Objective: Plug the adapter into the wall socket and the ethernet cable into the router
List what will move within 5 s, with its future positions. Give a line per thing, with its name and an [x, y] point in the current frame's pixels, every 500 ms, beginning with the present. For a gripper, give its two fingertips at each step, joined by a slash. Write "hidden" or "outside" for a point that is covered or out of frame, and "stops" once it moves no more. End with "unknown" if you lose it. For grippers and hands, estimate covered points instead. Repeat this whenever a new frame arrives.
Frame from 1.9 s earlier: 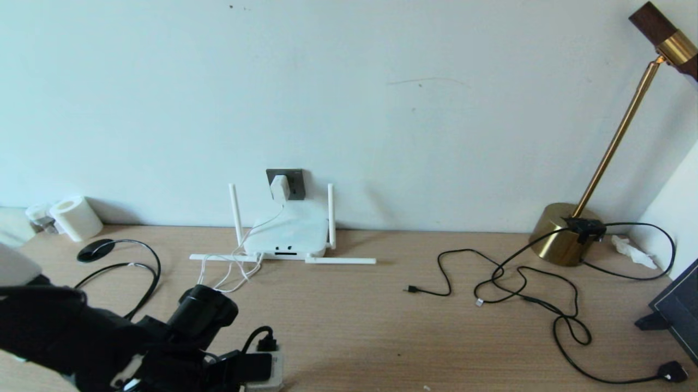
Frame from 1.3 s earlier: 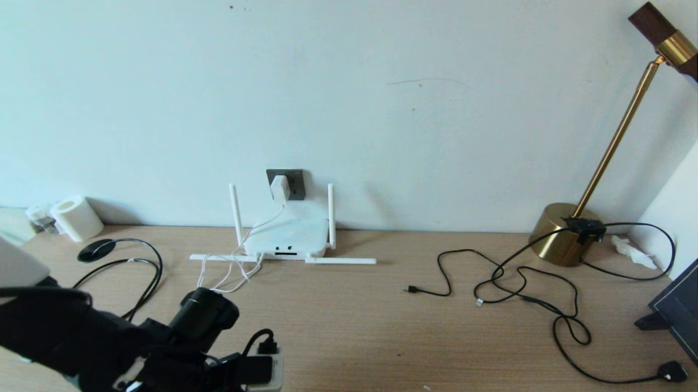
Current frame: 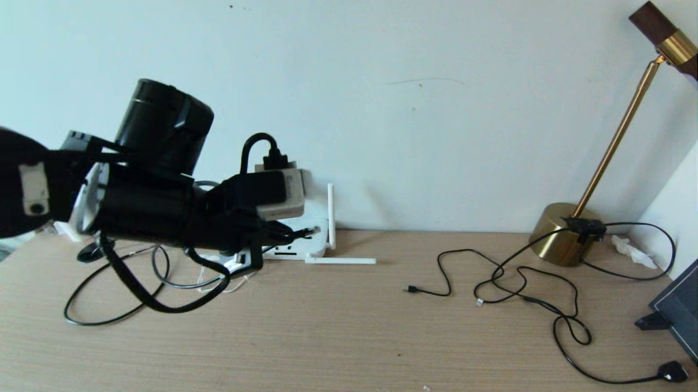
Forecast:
black ethernet cable: [161, 279] [202, 258] [262, 257] [292, 257] [300, 255] [304, 251] [305, 248] [305, 243] [304, 233] [297, 226] [299, 212]
robot's left gripper: [291, 233]/[291, 236] [355, 207]/[356, 211] [419, 201]/[419, 206] [451, 210]/[451, 215] [466, 217]/[466, 222] [474, 222]/[474, 227] [475, 224]/[476, 229] [480, 221]/[480, 227] [479, 186]/[481, 256] [516, 169]/[522, 288] [558, 122]/[569, 281]
robot's right gripper: outside outside outside/[624, 241] [532, 235]/[522, 222] [500, 228]/[501, 217] [496, 229]/[496, 217] [497, 228]/[496, 224] [497, 229]/[497, 228] [504, 229]/[504, 230] [530, 196]/[528, 204] [537, 202]/[533, 212]

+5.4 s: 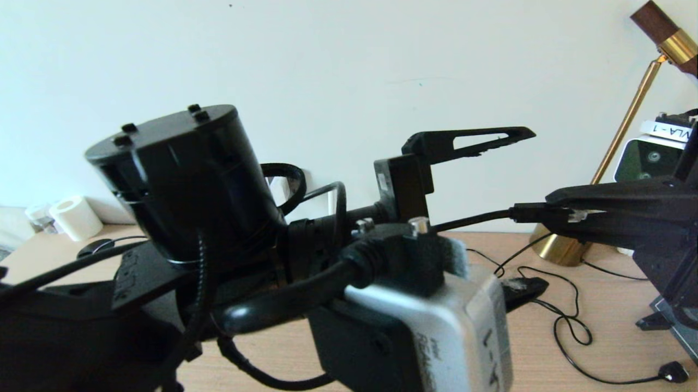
black ethernet cable: [305, 212] [305, 214] [305, 215] [305, 223] [305, 226] [305, 229] [311, 231] [311, 231] [311, 235] [311, 239] [236, 263]
robot's left gripper: [534, 133]/[542, 283] [514, 126]/[525, 268] [521, 133]/[531, 272] [556, 199]/[558, 255] [558, 234]/[558, 238] [563, 189]/[565, 254] [560, 152]/[565, 272] [559, 175]/[564, 252] [562, 214]/[562, 223] [559, 221]/[560, 230] [411, 185]/[415, 190]
robot's right gripper: [551, 200]/[548, 212] [554, 198]/[551, 210] [547, 198]/[544, 209] [543, 200]/[541, 211] [543, 201]/[541, 212] [545, 204]/[542, 215] [570, 208]/[566, 219] [573, 208]/[569, 220] [575, 209]/[571, 220] [588, 176]/[562, 246] [667, 206]/[645, 248]

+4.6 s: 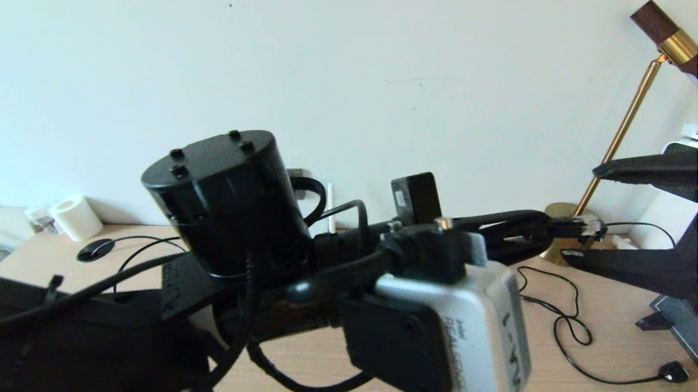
black ethernet cable: [311, 240] [221, 271] [189, 328] [174, 339] [166, 331] [164, 320] [164, 316] stops
robot's left gripper: [547, 224]/[548, 233] [378, 181]/[382, 184] [291, 243]/[295, 243] [255, 284]/[258, 284] [262, 283]/[264, 283] [271, 273]/[274, 272] [273, 269]/[275, 268] stops
robot's right gripper: [602, 168]/[568, 247] [676, 243]/[679, 264] outside outside outside outside stops

